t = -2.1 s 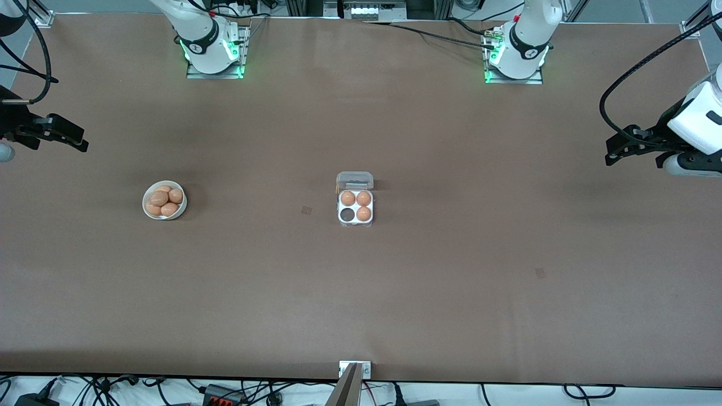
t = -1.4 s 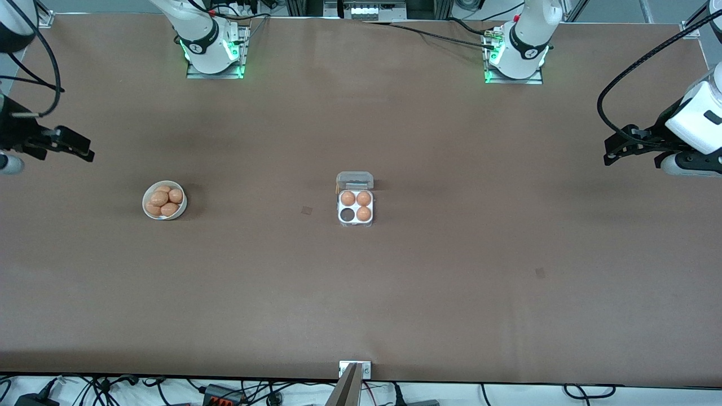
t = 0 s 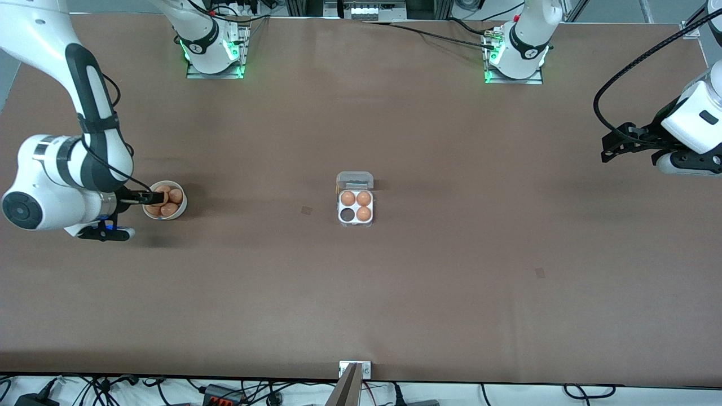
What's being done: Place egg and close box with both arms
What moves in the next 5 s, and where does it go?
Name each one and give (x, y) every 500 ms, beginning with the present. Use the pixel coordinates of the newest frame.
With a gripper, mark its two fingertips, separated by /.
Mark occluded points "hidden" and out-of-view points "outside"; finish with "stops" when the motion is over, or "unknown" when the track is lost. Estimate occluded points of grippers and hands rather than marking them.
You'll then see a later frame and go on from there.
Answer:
brown egg: (159, 198) (159, 198) (159, 198) (159, 198) (165, 208) (214, 218) (278, 219) (331, 213) (347, 214) stops
robot's right gripper: (129, 192)/(160, 194) (137, 195)/(166, 197) (145, 197)/(166, 198) (149, 197)/(164, 198) (139, 205)/(155, 206) (205, 222)/(221, 218) (277, 226)/(293, 221) (326, 221)/(341, 217) (333, 220)/(348, 216) (337, 218)/(352, 214) (314, 222)/(346, 215)

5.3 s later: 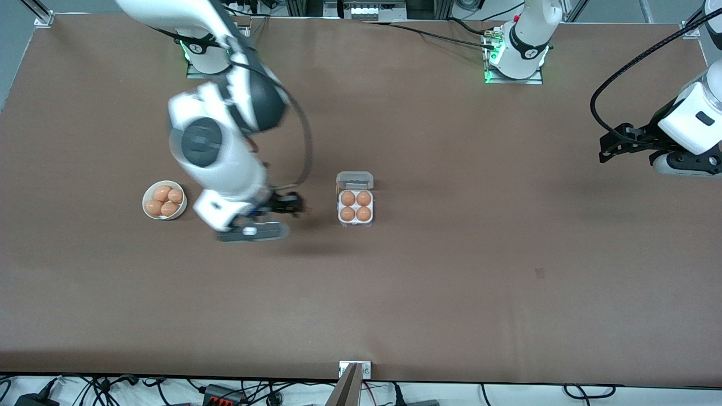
robot's left gripper: (602, 159)/(649, 163) (598, 160)/(644, 163) (604, 162)/(635, 166) (602, 149)/(603, 150) (523, 155)/(524, 155) (429, 153)/(430, 153) (390, 151)/(390, 151) (370, 165)/(371, 165) (362, 168)/(362, 169) (351, 182)/(352, 182) (347, 194)/(347, 194)
robot's right gripper: (255, 218)/(292, 214) (158, 208)/(199, 209) (84, 208)/(127, 213) (47, 202)/(90, 206) (33, 175)/(78, 179) (48, 150)/(91, 153) stops

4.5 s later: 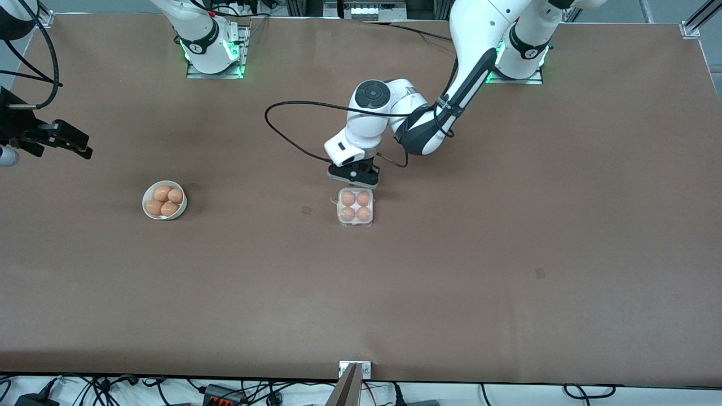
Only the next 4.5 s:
robot's left gripper: (351, 182)/(352, 182) (347, 194)/(347, 194) (380, 184)/(380, 184) (438, 180)/(448, 181) (493, 183)/(531, 187) (552, 166)/(596, 173) (589, 154)/(634, 156) (577, 131)/(622, 135) (583, 135)/(628, 138) (583, 136)/(628, 138)

